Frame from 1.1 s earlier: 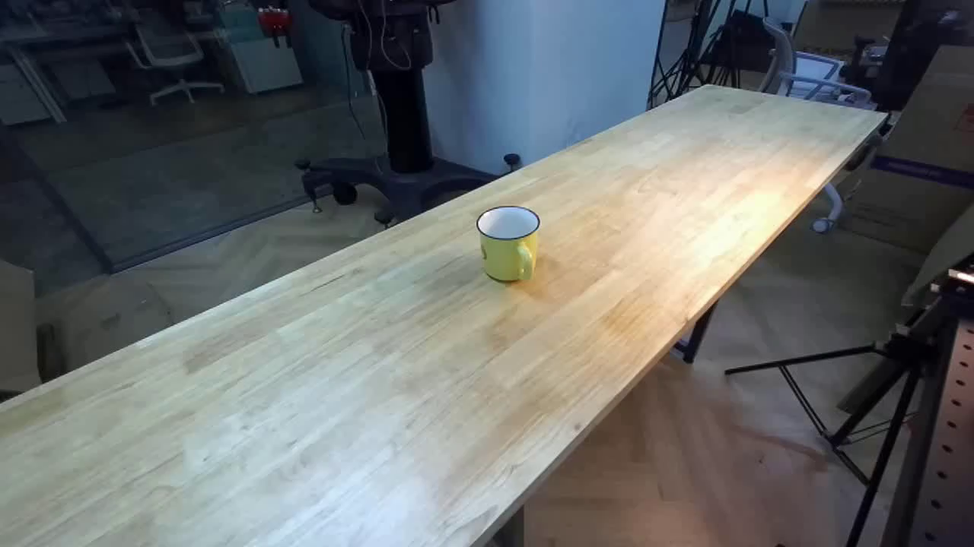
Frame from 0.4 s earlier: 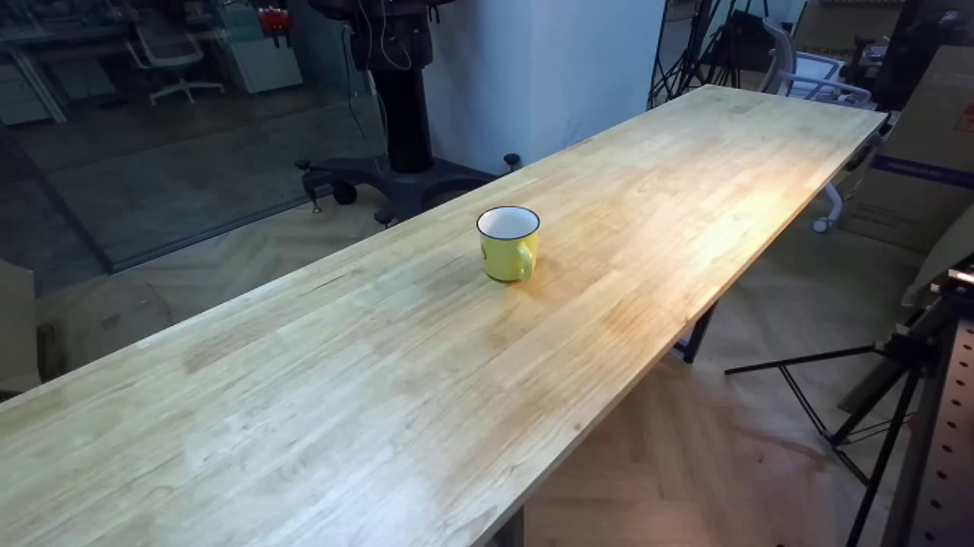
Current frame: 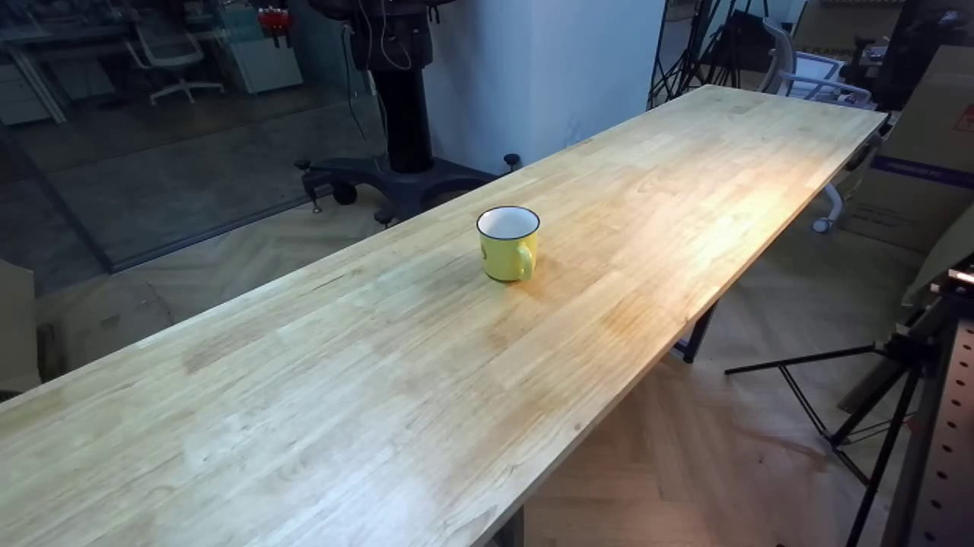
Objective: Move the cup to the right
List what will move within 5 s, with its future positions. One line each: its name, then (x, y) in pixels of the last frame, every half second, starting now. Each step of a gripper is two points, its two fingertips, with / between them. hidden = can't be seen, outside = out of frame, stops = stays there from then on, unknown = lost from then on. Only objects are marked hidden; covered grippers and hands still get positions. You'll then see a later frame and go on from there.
gripper: outside outside outside outside (637, 51)/(588, 83) (630, 65)/(590, 107) (613, 101)/(576, 136) (574, 127)/(541, 158) (562, 139)/(529, 169) (561, 167)/(529, 194) (556, 183)/(525, 206)

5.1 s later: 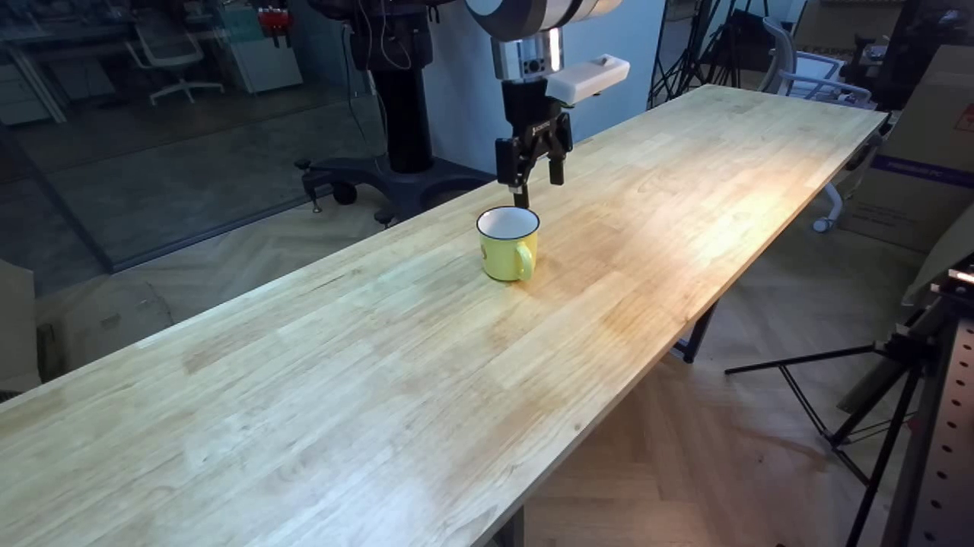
yellow mug: (508, 243) (508, 243) (508, 243) (508, 244) (510, 247) (515, 250) (517, 249) (541, 231) (566, 217) (583, 222) (595, 224)
gripper: (555, 185)/(524, 207) (547, 195)/(515, 217) (544, 214)/(517, 232) (532, 230)/(523, 238) (531, 234)/(528, 237) (537, 237)/(533, 240) (538, 237)/(534, 240) (565, 222)/(560, 225) (589, 210)/(584, 212) (609, 217)/(604, 218) (625, 215)/(614, 218)

